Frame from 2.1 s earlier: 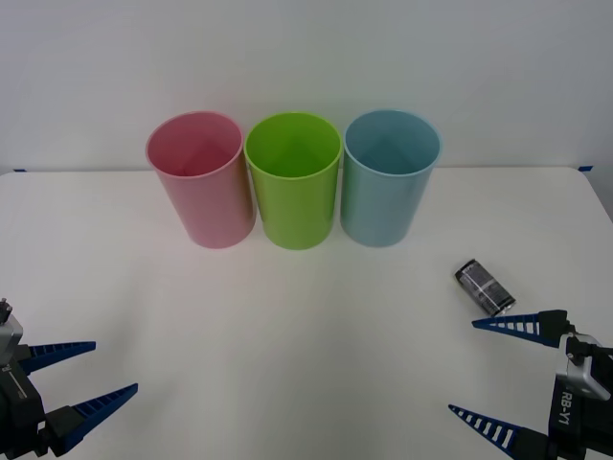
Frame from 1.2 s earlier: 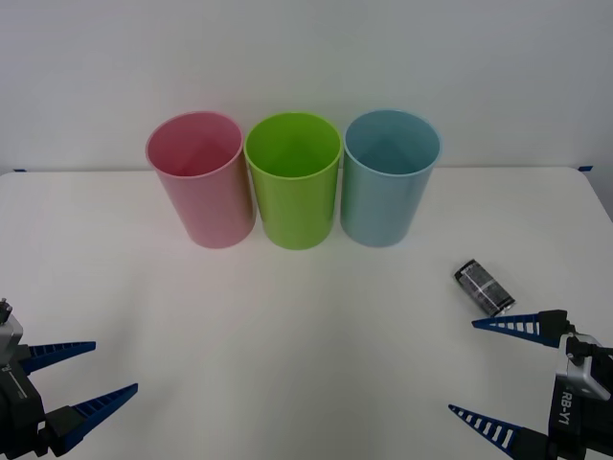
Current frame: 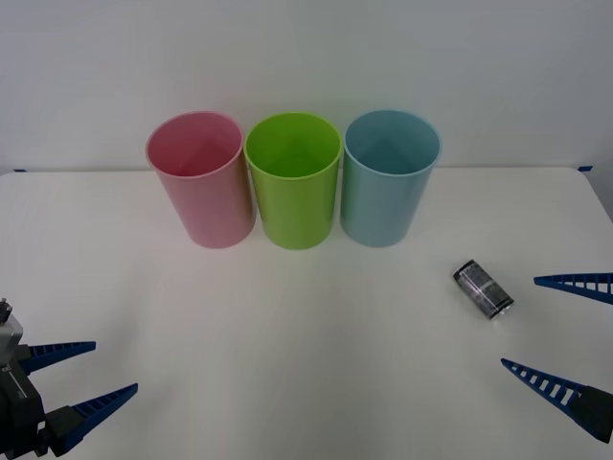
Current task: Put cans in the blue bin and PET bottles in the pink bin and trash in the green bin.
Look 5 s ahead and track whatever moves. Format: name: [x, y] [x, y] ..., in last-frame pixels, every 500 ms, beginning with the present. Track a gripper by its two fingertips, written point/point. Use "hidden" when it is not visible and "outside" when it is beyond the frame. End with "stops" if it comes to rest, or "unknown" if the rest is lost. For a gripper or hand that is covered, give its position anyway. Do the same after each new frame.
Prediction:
robot's right gripper: [505, 363]/[535, 287] [525, 323]/[566, 262] [525, 302]/[572, 251] [528, 303]/[573, 259] [531, 311]/[576, 271] [505, 308]/[549, 273] [485, 305]/[528, 273] [471, 298]/[512, 268] [461, 296]/[501, 267] [455, 298]/[494, 270] [457, 298]/[492, 272]

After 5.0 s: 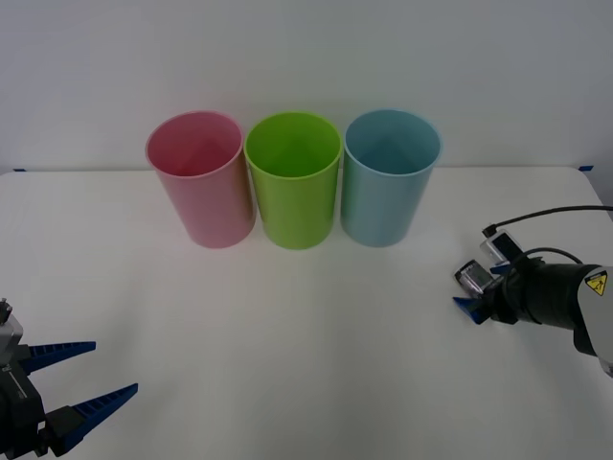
black soda can: [485, 288] [481, 288] [477, 277] [478, 252] [521, 258] [524, 190] [471, 104] [411, 82] [401, 100] [397, 110] [395, 112]
robot's right gripper: [457, 298]/[492, 272] [469, 290]/[475, 286] [461, 279]/[467, 275] [457, 246]/[461, 243] [500, 260]/[504, 256] [494, 180]/[499, 175] [447, 92]/[452, 89] [393, 73]/[398, 71] [387, 96]/[392, 94] [384, 105]/[389, 102] [369, 114]/[391, 102]

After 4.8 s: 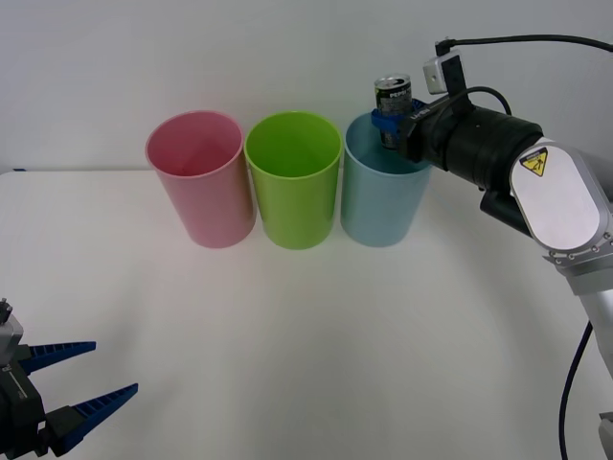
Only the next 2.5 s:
robot's right gripper: [379, 108]/[386, 105] [358, 121]/[403, 96] [355, 104]/[404, 80] [403, 117]/[449, 87] [455, 250]/[490, 201] [485, 331]/[519, 273]

